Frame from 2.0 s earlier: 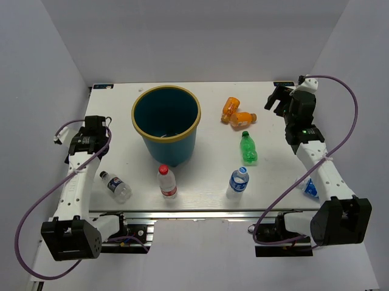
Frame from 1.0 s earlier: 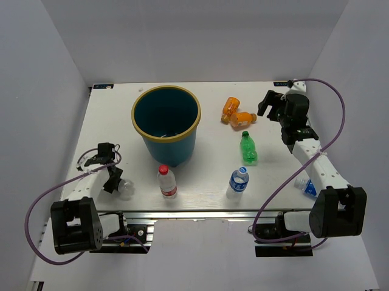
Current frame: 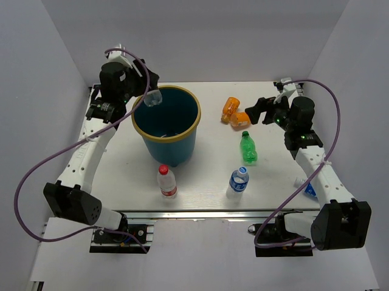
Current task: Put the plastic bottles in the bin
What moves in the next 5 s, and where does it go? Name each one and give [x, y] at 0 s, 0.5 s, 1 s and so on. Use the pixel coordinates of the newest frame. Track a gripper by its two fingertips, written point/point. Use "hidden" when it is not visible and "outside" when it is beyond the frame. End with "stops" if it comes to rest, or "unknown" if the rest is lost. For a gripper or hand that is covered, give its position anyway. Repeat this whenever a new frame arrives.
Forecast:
clear bottle with black cap: [149, 95] [172, 132] [169, 134] [168, 133] [167, 133] [167, 133] hidden hidden hidden hidden [167, 133]
clear bottle with red label: [167, 182] [167, 182] [167, 182] [167, 182] [167, 182] [167, 182] [167, 182] [167, 182] [167, 181] [188, 158] [190, 107]
robot's left gripper: [143, 81]/[156, 76] [149, 89]/[167, 85] [147, 123]/[166, 119] [144, 141]/[163, 138] [149, 164]/[167, 163] [149, 166]/[167, 165] [154, 166]/[172, 167] [159, 174]/[179, 178] [160, 172]/[171, 174] [175, 153]/[185, 156] [179, 106]/[190, 106]
robot's right gripper: [246, 109]/[263, 104] [244, 111]/[261, 106] [244, 118]/[259, 115] [243, 120]/[258, 117] [241, 122]/[256, 119] [240, 123]/[255, 120] [240, 124]/[254, 122] [240, 125]/[255, 122] [240, 125]/[255, 123] [241, 125]/[256, 123] [243, 124]/[258, 122]

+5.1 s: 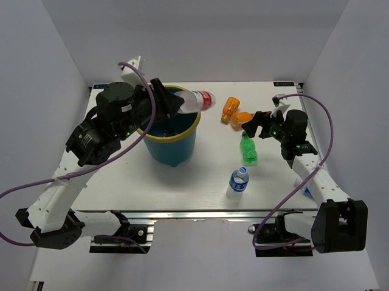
clear bottle with red label: [190, 101] [163, 99] [158, 118] [168, 133] [168, 133] [168, 133] [168, 133] [168, 133] [167, 133] stops
blue-label bottle with blue cap: [238, 183] [238, 183] [238, 183] [238, 183] [238, 183] [239, 184] [229, 154] [205, 105] [179, 116] [175, 126] [175, 126]
robot's left gripper: [172, 100]/[183, 99] [138, 96]/[149, 89] [141, 113]/[158, 105] [137, 76]/[160, 66] [100, 93]/[118, 80] [103, 128]/[117, 113] [100, 134]/[113, 118] [98, 141]/[111, 125] [97, 143]/[111, 127] [97, 140]/[112, 125] [104, 129]/[120, 117]
robot's right gripper: [242, 124]/[258, 122] [241, 125]/[256, 122] [226, 132]/[243, 124] [223, 155]/[242, 147] [226, 165]/[244, 157] [233, 169]/[241, 166] [229, 135]/[236, 132] [205, 66]/[214, 61] [167, 90]/[186, 78] [239, 100]/[258, 100] [239, 141]/[255, 142]

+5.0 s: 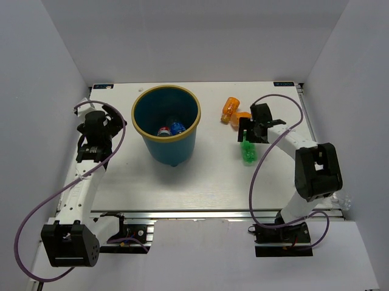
green bottle: [248, 149] [246, 145] [200, 106] [163, 114] [162, 117] [162, 118] stops
slim orange bottle: [230, 110] [230, 110] [230, 110] [230, 110] [230, 110] [230, 110] [229, 109] [216, 97] [182, 65] [172, 115] [174, 119]
wide orange bottle: [243, 119] [243, 119] [243, 119] [243, 119] [243, 119] [243, 119] [244, 120] [249, 124] [255, 128] [262, 131] [271, 128]
robot's left gripper: [103, 130]/[119, 117] [107, 133]/[123, 121] [104, 134]/[121, 122] [98, 136]/[114, 123] stops
robot's right gripper: [240, 140]/[258, 141] [237, 144]/[249, 145] [185, 89]/[197, 79] [158, 106]/[171, 93] [225, 81]/[243, 77] [225, 96]/[241, 99] [222, 106]/[237, 109] [216, 100]/[228, 102] [174, 65]/[187, 54] [167, 98]/[180, 85] [259, 106]/[277, 109]

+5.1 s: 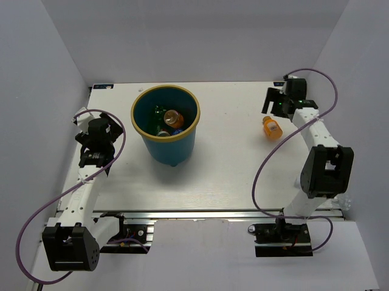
slim orange bottle: [174, 119] [174, 119] [174, 119] [175, 119] [181, 118] stops
wide orange bottle: [272, 128] [275, 128] [232, 90] [174, 85] [150, 129] stops
blue-label bottle with white cap: [323, 192] [323, 192] [323, 192] [323, 192] [323, 192] [323, 192] [322, 191] [322, 182] [323, 138] [318, 81] [244, 71]
robot's left gripper: [97, 139]/[113, 125] [98, 139]/[114, 125] [98, 139]/[114, 126] [96, 140]/[111, 126] [95, 140]/[111, 126] [102, 137]/[117, 124] [106, 136]/[121, 124] [102, 134]/[118, 121] stops
robot's right gripper: [264, 110]/[281, 114] [265, 128]/[279, 128] [252, 105]/[265, 103] [162, 89]/[176, 79] [193, 89]/[213, 79] [312, 155]/[328, 171] [320, 185]/[326, 205] [314, 186]/[318, 199] [308, 112]/[319, 118] [300, 85]/[314, 79] [232, 73]/[243, 72]

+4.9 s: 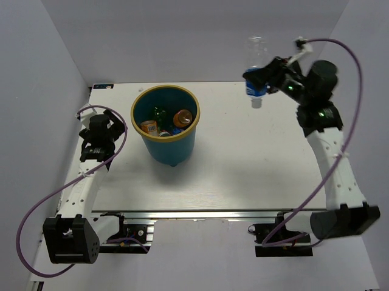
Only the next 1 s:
blue-label bottle with white cap: [257, 72] [181, 69] [160, 115]
robot's right gripper: [244, 74]/[254, 72] [172, 75]/[184, 69] [155, 99]/[171, 89]

